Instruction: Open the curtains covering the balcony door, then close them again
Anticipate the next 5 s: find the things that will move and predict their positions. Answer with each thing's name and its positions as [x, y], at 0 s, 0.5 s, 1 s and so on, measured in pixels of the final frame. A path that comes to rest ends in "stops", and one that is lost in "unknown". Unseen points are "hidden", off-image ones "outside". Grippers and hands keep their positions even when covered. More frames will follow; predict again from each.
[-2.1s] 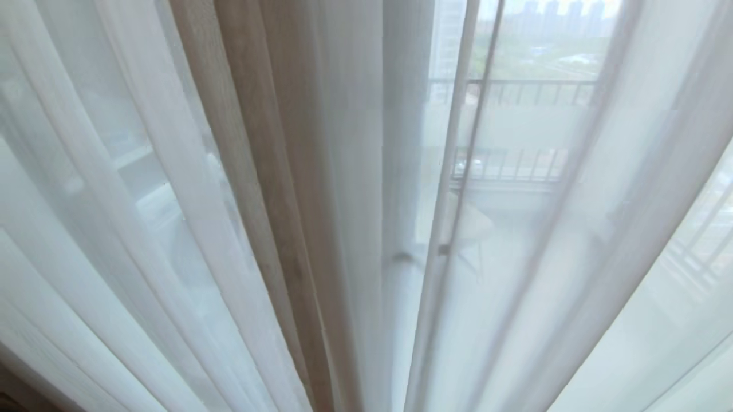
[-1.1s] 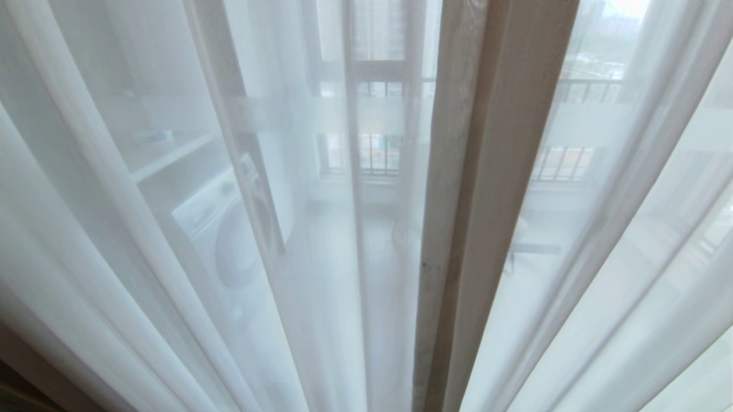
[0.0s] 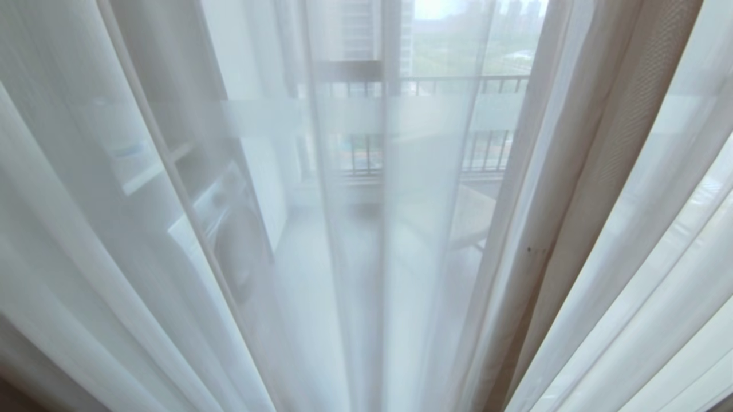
brown blackout curtain: [21, 387] [21, 391] [27, 385] [38, 374] stops

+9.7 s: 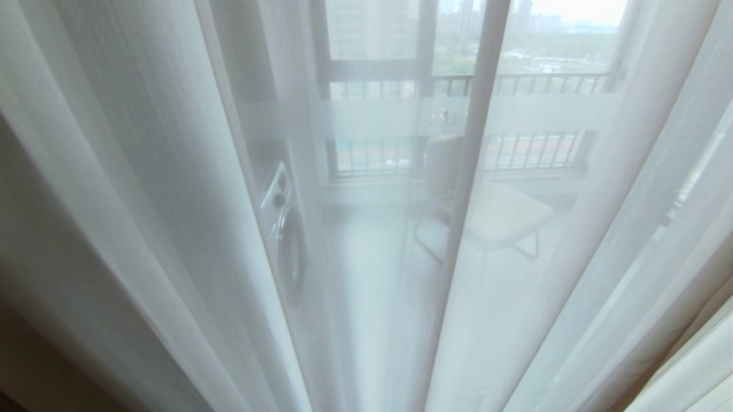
brown blackout curtain: [41, 371] [41, 371] [41, 371] [41, 371] [42, 370] [46, 368] [55, 357] [62, 339] [68, 325] [74, 312] [80, 292]

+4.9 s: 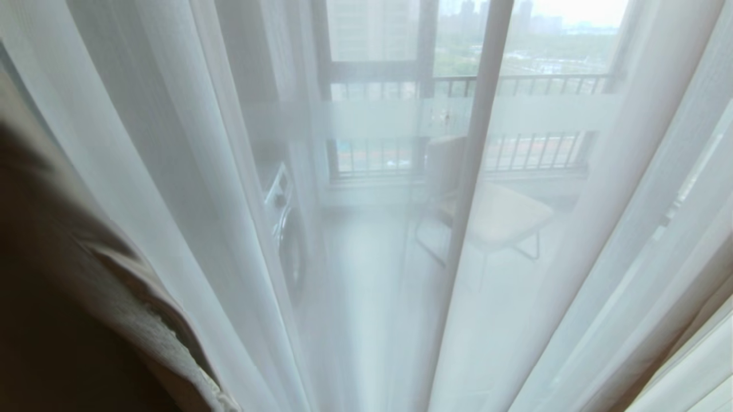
brown blackout curtain: [79, 295] [88, 274] [97, 254] [109, 238] [121, 228] [134, 224] [144, 220] [153, 217] [165, 213] stops

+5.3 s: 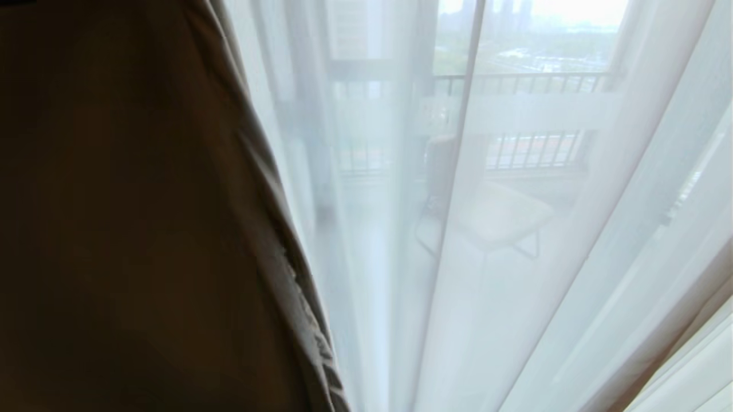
brown blackout curtain: [143, 223] [102, 269] [73, 301] [68, 304] [84, 267] [114, 231] [177, 217] [247, 209] [317, 201] [340, 203] [355, 206]

